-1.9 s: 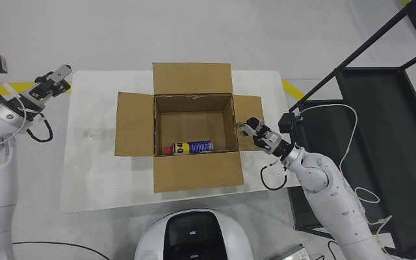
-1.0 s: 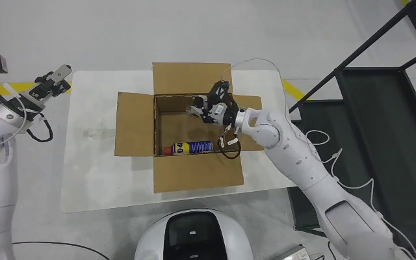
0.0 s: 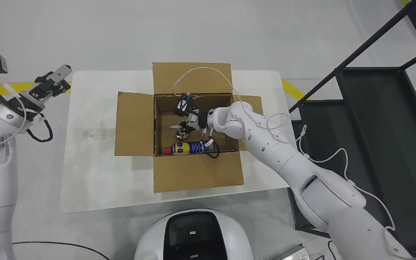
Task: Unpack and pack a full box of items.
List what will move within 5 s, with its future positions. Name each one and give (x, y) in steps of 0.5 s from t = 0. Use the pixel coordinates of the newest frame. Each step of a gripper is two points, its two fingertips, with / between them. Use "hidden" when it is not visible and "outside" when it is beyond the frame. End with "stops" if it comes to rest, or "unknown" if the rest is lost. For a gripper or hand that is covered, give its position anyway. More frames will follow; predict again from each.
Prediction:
dark metal cylindrical sleeve: hidden (274, 145) (274, 145) (274, 145) (274, 145) (274, 145) (280, 133) (290, 114) (253, 113) (230, 115) (224, 118)
robot's right gripper: (170, 131)/(179, 110) (205, 140)/(217, 103) (240, 140)/(261, 109) (243, 135)/(267, 108) (271, 150)/(294, 133) (260, 152)/(283, 136) (266, 142)/(277, 135) (282, 117)/(291, 111) (233, 121)/(240, 108) (222, 122)/(229, 109) (204, 124)/(209, 110)

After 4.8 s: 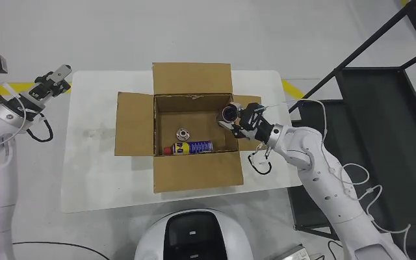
dark metal cylindrical sleeve: (228, 115) (219, 122) (211, 129) (210, 133) (212, 135) (215, 137) stops
robot's left gripper: (66, 75)/(68, 68) (66, 75)/(68, 68) (66, 75)/(68, 68) (87, 98)/(97, 97) (106, 104)/(113, 105) (107, 104)/(114, 104) (122, 109)/(127, 105) (143, 104)/(146, 109) (163, 120)/(173, 128) (156, 115)/(166, 124) (134, 102)/(138, 114)
robot's right gripper: (218, 123)/(225, 110) (194, 124)/(198, 112) (193, 130)/(197, 114) (181, 137)/(187, 100) (200, 144)/(209, 109) (200, 143)/(210, 109) (276, 97)/(277, 101) (270, 115)/(269, 126) (265, 121)/(250, 127) (223, 118)/(222, 121) (215, 122)/(222, 122)

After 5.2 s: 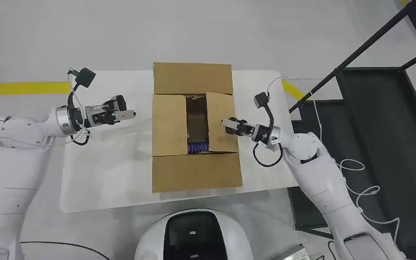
brown cardboard box: (196, 128) (196, 128) (196, 128) (196, 128) (195, 128) (193, 113) stops
robot's left gripper: (130, 103)/(134, 115) (133, 99)/(137, 111) (135, 93)/(140, 105) (140, 79)/(148, 89) (139, 79)/(150, 88) (137, 71)/(149, 77) (145, 74)/(158, 76) (144, 74)/(158, 74) (145, 74)/(160, 73) (152, 80)/(168, 75) (157, 78)/(170, 74)
robot's right gripper: (223, 121)/(225, 123) (248, 139)/(243, 144) (250, 144)/(248, 155) (238, 160)/(237, 171) (231, 162)/(229, 175) (243, 134)/(223, 157) (238, 123)/(221, 144) (235, 126)/(220, 145) (238, 115)/(225, 134) (238, 118)/(229, 135) (242, 119)/(232, 136)

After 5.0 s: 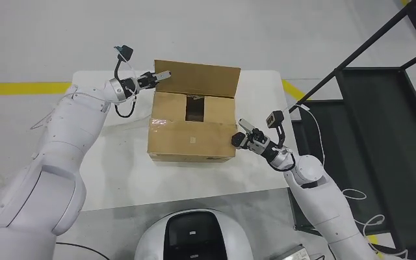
brown cardboard box: (193, 112) (192, 127) stops
robot's left gripper: (157, 78)/(170, 74) (156, 83)/(167, 84) (148, 69)/(157, 72) (166, 76)/(175, 81) (167, 94)/(178, 99) (161, 94)/(170, 94) (151, 92)/(156, 90) (147, 89)/(151, 84) (128, 118)/(117, 106) (125, 124)/(113, 109) (127, 140)/(119, 119)
robot's right gripper: (242, 119)/(232, 136) (241, 120)/(231, 136) (243, 116)/(232, 132) (246, 118)/(233, 134) (238, 104)/(228, 121) (230, 99)/(228, 119) (225, 104)/(227, 123) stops

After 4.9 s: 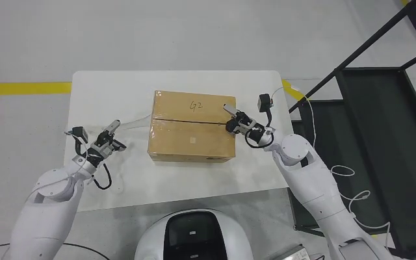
clear packing tape strip: (116, 127) (115, 122) (115, 118) (116, 112) (129, 104) (146, 102) (163, 104) (176, 107) (185, 111) stops
robot's left gripper: (124, 140)/(117, 120) (129, 132)/(118, 110) (127, 123)/(122, 113) (123, 109)/(123, 109) (149, 107)/(149, 107) (169, 112)/(169, 112) (178, 116)/(178, 116) (177, 119)/(188, 114) (192, 118)/(202, 114) (185, 120)/(184, 118) (108, 91)/(83, 84)
robot's right gripper: (225, 104)/(227, 123) (225, 104)/(227, 123) (225, 104)/(227, 123) (225, 104)/(227, 123) (225, 104)/(227, 123) (225, 104)/(227, 123) (225, 104)/(227, 123) (233, 99)/(230, 119) (255, 98)/(246, 118) (241, 99)/(234, 119) (217, 102)/(215, 119)

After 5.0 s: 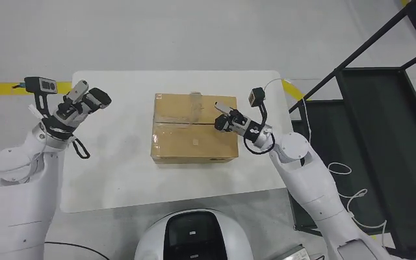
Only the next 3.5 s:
clear packing tape strip: (187, 113) (187, 113) (187, 114) (187, 114) (188, 115) (192, 119) (194, 122) (196, 122)
robot's left gripper: (108, 91)/(83, 84) (85, 88)/(58, 74) stops
robot's right gripper: (217, 102)/(215, 119) (198, 104)/(199, 121) (160, 99)/(172, 115) (142, 104)/(159, 119) (145, 99)/(163, 117) (174, 101)/(189, 121) (210, 97)/(220, 121) (252, 99)/(253, 125)

